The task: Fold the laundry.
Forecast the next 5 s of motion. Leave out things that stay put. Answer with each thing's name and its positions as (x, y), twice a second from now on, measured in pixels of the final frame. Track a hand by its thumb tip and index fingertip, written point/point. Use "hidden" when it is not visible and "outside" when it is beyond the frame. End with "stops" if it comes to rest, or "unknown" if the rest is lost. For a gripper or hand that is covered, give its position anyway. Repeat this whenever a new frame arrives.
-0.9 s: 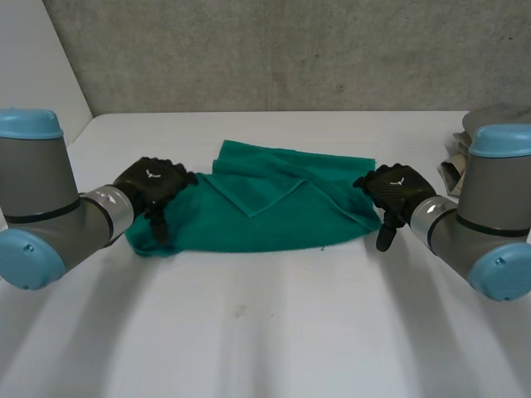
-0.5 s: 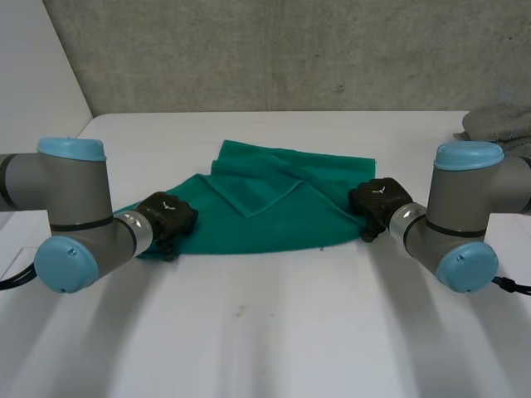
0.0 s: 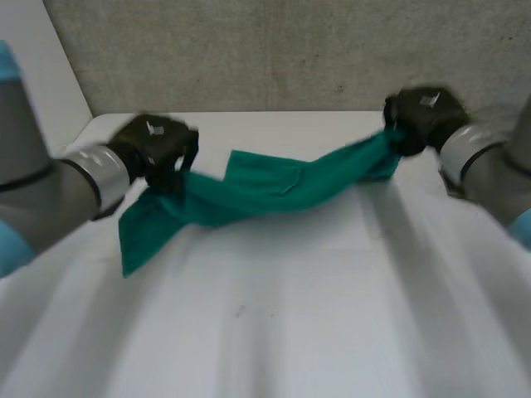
green towel: (251, 192) (247, 201) (251, 202) (242, 201) (290, 216) (300, 101) (307, 197) (308, 216) (303, 209) (291, 206) (288, 95)
left robot hand: (178, 190)/(184, 173) (217, 154)/(220, 138) (207, 114)/(208, 97) (207, 117)/(207, 99) (190, 166)/(198, 154) (187, 105)/(197, 90) (211, 203)/(223, 154) (178, 230)/(213, 186) (189, 216)/(212, 193) (163, 186)/(175, 168) (124, 75)/(137, 62)
right robot hand: (399, 149)/(390, 130) (321, 114)/(310, 88) (357, 245)/(343, 175) (308, 245)/(302, 224) (387, 182)/(372, 167) (386, 97)/(371, 78) (389, 192)/(365, 138) (408, 263)/(398, 207) (399, 247)/(395, 222) (417, 219)/(397, 201) (431, 93)/(416, 76)

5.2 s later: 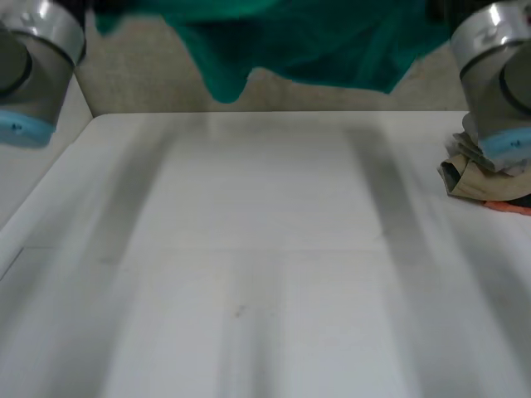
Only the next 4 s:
green towel: (290, 21) (278, 192) (278, 194) (279, 192) (281, 185) (276, 154) (278, 12) (267, 160) (280, 257)
left robot hand: (108, 10)/(124, 0) (162, 234)/(175, 211) (124, 244)/(144, 204) (125, 248)/(142, 216) (109, 192)/(117, 181) (65, 119)/(72, 105) outside (103, 179)/(116, 161) (78, 279)/(105, 261)
right robot hand: (433, 17)/(426, 0) (387, 244)/(365, 213) (408, 253)/(397, 210) (398, 232)/(394, 214) (425, 191)/(418, 180) (481, 133)/(468, 124) outside (417, 191)/(403, 173) (467, 269)/(442, 253)

